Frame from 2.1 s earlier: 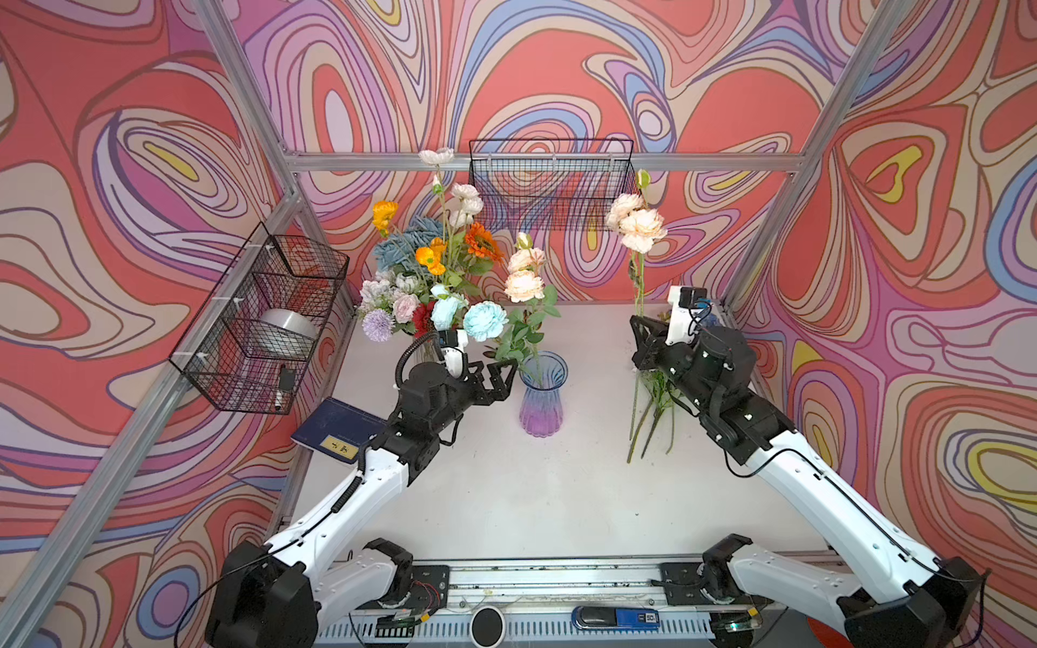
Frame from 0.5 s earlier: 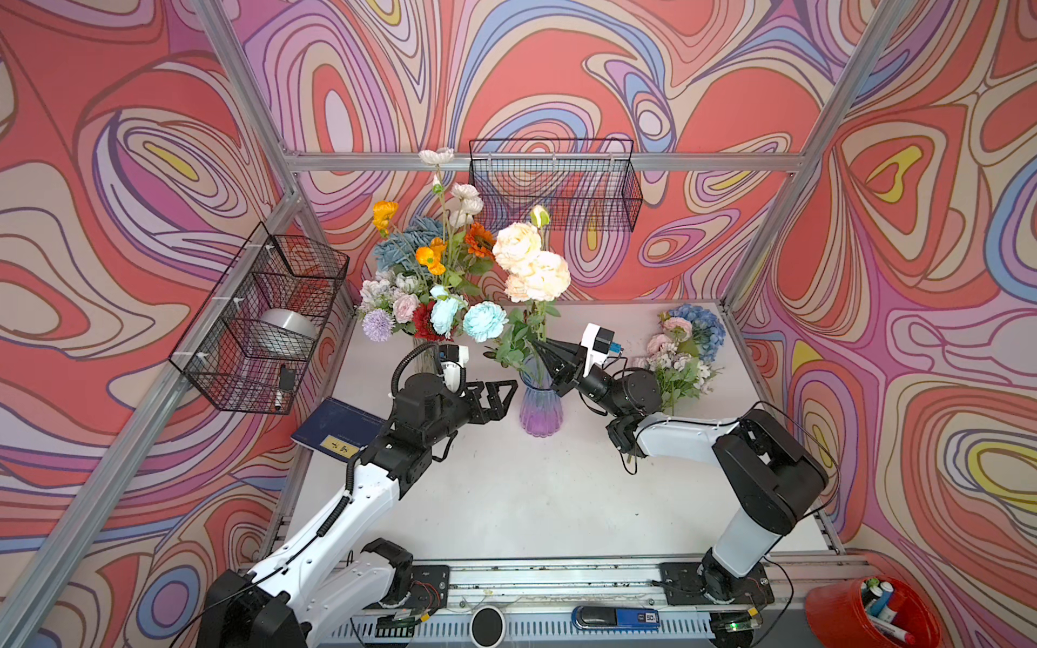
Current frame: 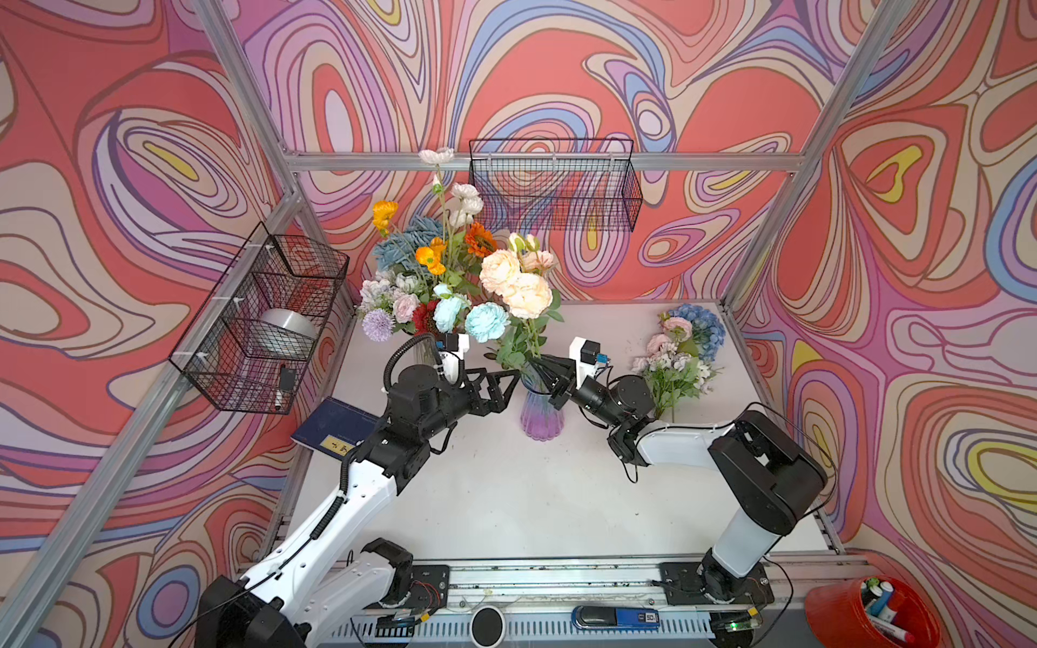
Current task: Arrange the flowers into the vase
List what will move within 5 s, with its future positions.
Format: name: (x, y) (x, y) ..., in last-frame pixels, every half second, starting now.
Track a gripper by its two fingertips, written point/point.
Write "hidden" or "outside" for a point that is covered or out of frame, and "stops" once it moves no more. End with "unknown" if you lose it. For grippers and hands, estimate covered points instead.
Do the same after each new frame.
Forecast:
pink peony stem: (668, 366) (668, 366) (668, 366) (668, 366) (669, 365) (671, 364) (681, 332) (697, 274) (724, 201) (581, 204) (528, 269)
robot's right gripper: (530, 358)/(531, 357) (526, 367)/(532, 358) (545, 360)/(555, 352) (662, 371)/(676, 374) (673, 404)/(685, 408) (671, 413)/(672, 413) (679, 382)/(681, 383) (680, 354)/(681, 355) (669, 307)/(670, 307) (559, 319)/(560, 318) (542, 351)/(543, 350)

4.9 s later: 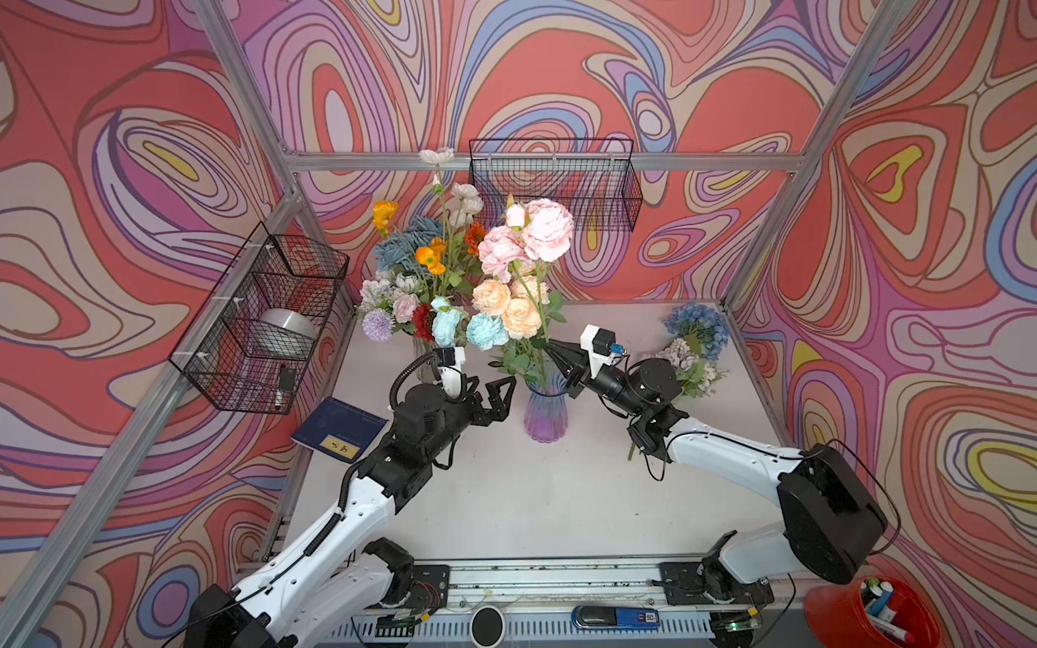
pink peony stem: (528, 264) (528, 287) (510, 301) (496, 316) (489, 332) (491, 333) (492, 333) (487, 338) stops
robot's left gripper: (480, 379)/(515, 380) (497, 365)/(530, 371) (502, 361)/(535, 367) (494, 357)/(529, 358) (495, 357)/(529, 358) (497, 359)/(531, 360) (502, 364)/(536, 369) (494, 375)/(529, 379) (489, 376)/(525, 381) (494, 362)/(517, 366) (487, 380)/(512, 384)
robot's right gripper: (543, 343)/(544, 341) (543, 368)/(544, 366) (533, 372)/(534, 371) (532, 379)/(535, 375) (531, 382)/(535, 374) (523, 373)/(524, 372) (530, 384)/(537, 374) (523, 384)/(529, 373) (524, 375)/(525, 374) (531, 382)/(535, 377) (508, 377)/(510, 372)

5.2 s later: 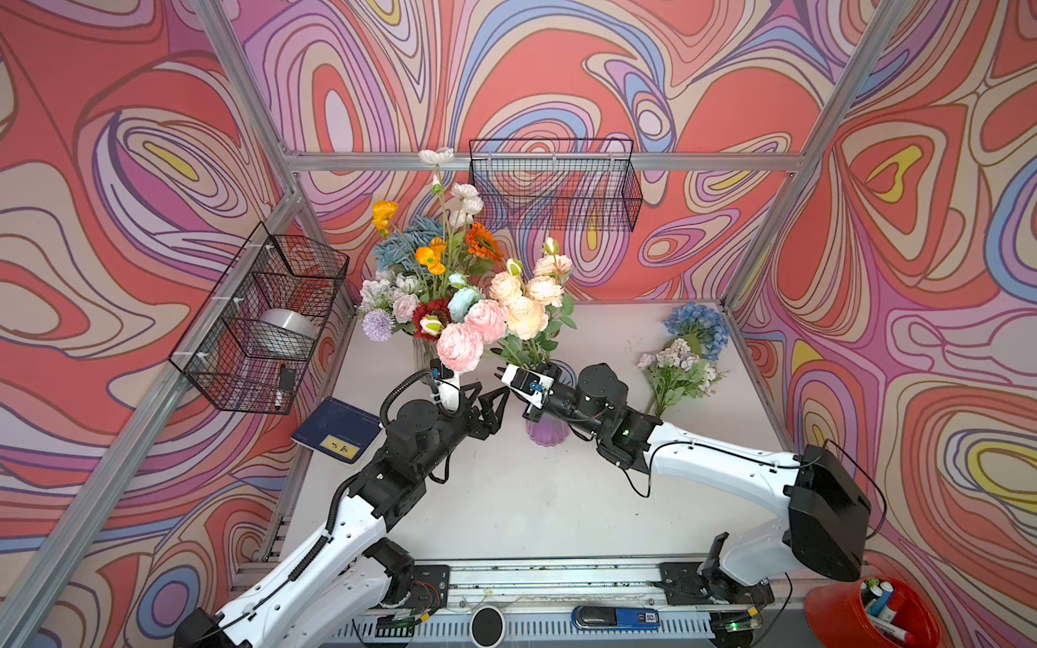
pink peony stem: (481, 348) (484, 342) (509, 325) (508, 335) (494, 364) (499, 373) stops
robot's right gripper: (496, 374)/(499, 369) (502, 368)/(509, 357) (522, 357)/(530, 348) (531, 371)/(539, 363) (527, 376)/(537, 361) (520, 374)/(527, 364) (583, 354)/(599, 345) (663, 389)/(683, 395) (662, 413)/(679, 421) (657, 411)/(667, 416) (661, 412)/(663, 413)

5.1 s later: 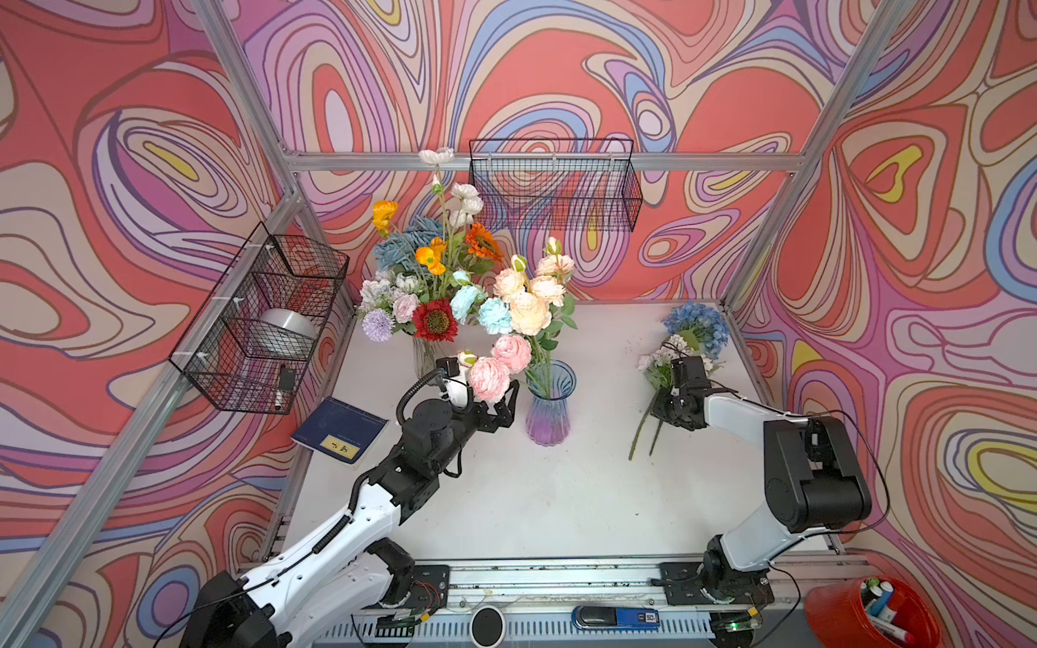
white and lilac flower bunch: (674, 377) (676, 332) (659, 283) (605, 300) (554, 331) (555, 349) (554, 354) (554, 360) (562, 366) stops
robot's right gripper: (662, 411)/(664, 412) (678, 374)/(680, 375) (640, 328)/(642, 328) (580, 322)/(582, 320) (539, 349)/(540, 347) (541, 372)/(542, 370) (540, 380)/(543, 375) (541, 392)/(551, 375) (552, 403)/(565, 385) (567, 418)/(582, 402) (602, 399)/(626, 393)

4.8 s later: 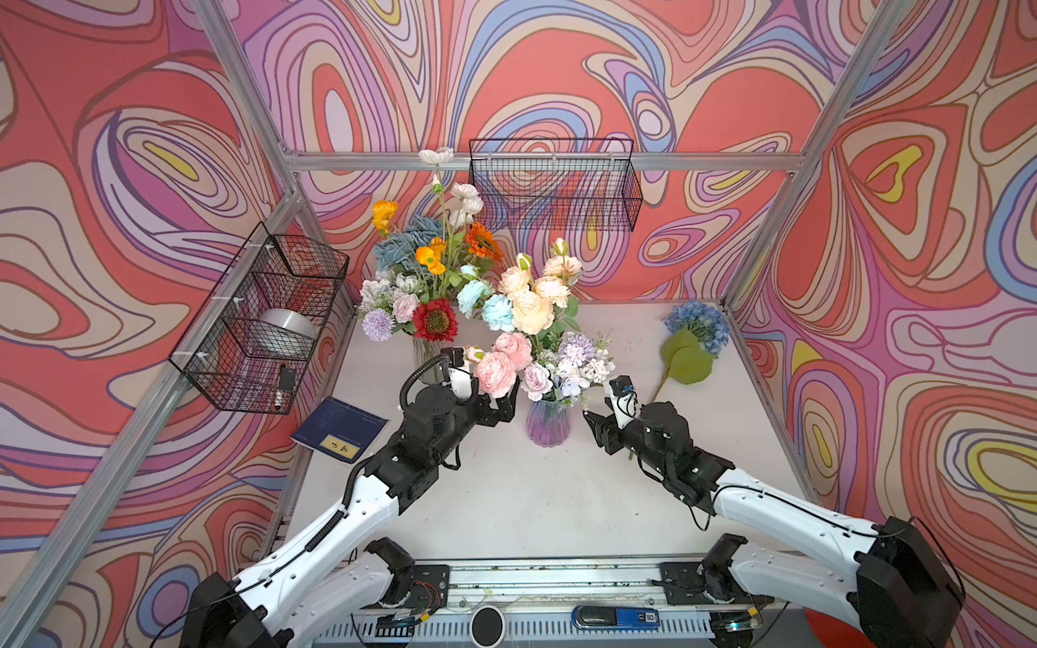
pink peony stem: (506, 369) (506, 371) (507, 368) (508, 351) (506, 342) (502, 341) stops
white and lilac flower bunch: (564, 369) (564, 369) (564, 369) (563, 361) (561, 358) (558, 358) (557, 356) (560, 354) (562, 347) (555, 341) (545, 344)
light blue carnation stem: (494, 316) (494, 316) (495, 315) (504, 303) (509, 296) stops
robot's left gripper: (479, 375)/(518, 379) (474, 405)/(512, 409) (502, 429)/(537, 429) (507, 409)/(543, 405) (484, 405)/(521, 401) (511, 407)/(552, 418) (526, 374)/(569, 383) (528, 361)/(570, 369) (533, 352)/(559, 356) (515, 342)/(543, 344) (504, 349)/(533, 350)
robot's right gripper: (584, 412)/(605, 401) (616, 387)/(639, 387) (583, 414)/(602, 414) (566, 423)/(584, 422) (549, 421)/(565, 419) (570, 406)/(592, 402) (617, 384)/(642, 384) (653, 368)/(678, 374) (651, 374)/(675, 381) (664, 385)/(685, 396) (657, 391)/(673, 403)

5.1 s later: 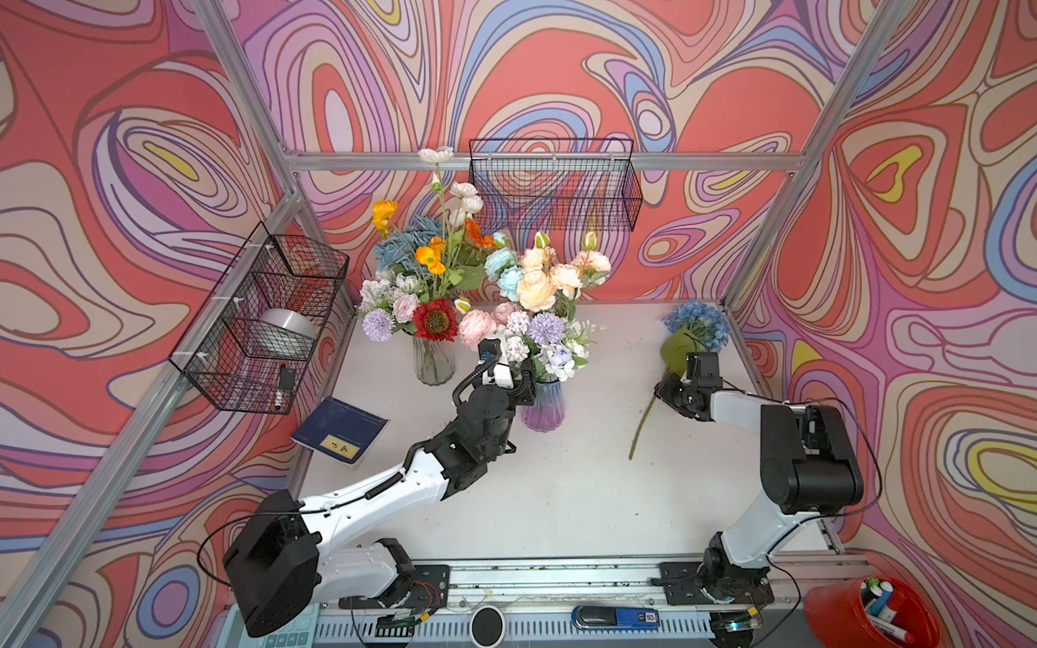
cream peony stem: (538, 295) (541, 295) (544, 296) (548, 298) (548, 298) (548, 298) (548, 298) (549, 300) (554, 302) (565, 306) (572, 308)
pink peony stem: (496, 335) (497, 329) (499, 326) (502, 322) (502, 322) (502, 322) (503, 322) (504, 321) (509, 321) (522, 321) (525, 321)
blue hydrangea stem: (687, 353) (690, 345) (698, 327) (713, 274) (711, 245) (715, 224) (733, 224) (680, 235) (649, 259) (617, 279) (650, 318)
peach rose stem with leaves: (570, 300) (577, 304) (582, 308) (587, 313) (587, 313) (587, 313) (587, 313) (587, 314) (591, 318) (603, 326) (606, 327)
light blue carnation stem: (512, 292) (521, 290) (528, 288) (540, 288) (540, 288) (540, 288) (540, 288) (543, 288) (549, 290) (564, 295) (570, 296)
robot's left gripper: (502, 350)/(531, 351) (493, 351)/(522, 351) (491, 351)/(520, 350) (485, 349)/(514, 347) stops
robot's right gripper: (657, 387)/(672, 398) (657, 381)/(660, 383) (668, 362)/(670, 364) (667, 328)/(670, 329) (668, 318)/(670, 317) (627, 305)/(629, 303) (615, 301)/(617, 298) (597, 311)/(599, 309) (585, 333)/(587, 331) (571, 349)/(573, 346) (579, 359)/(587, 347)

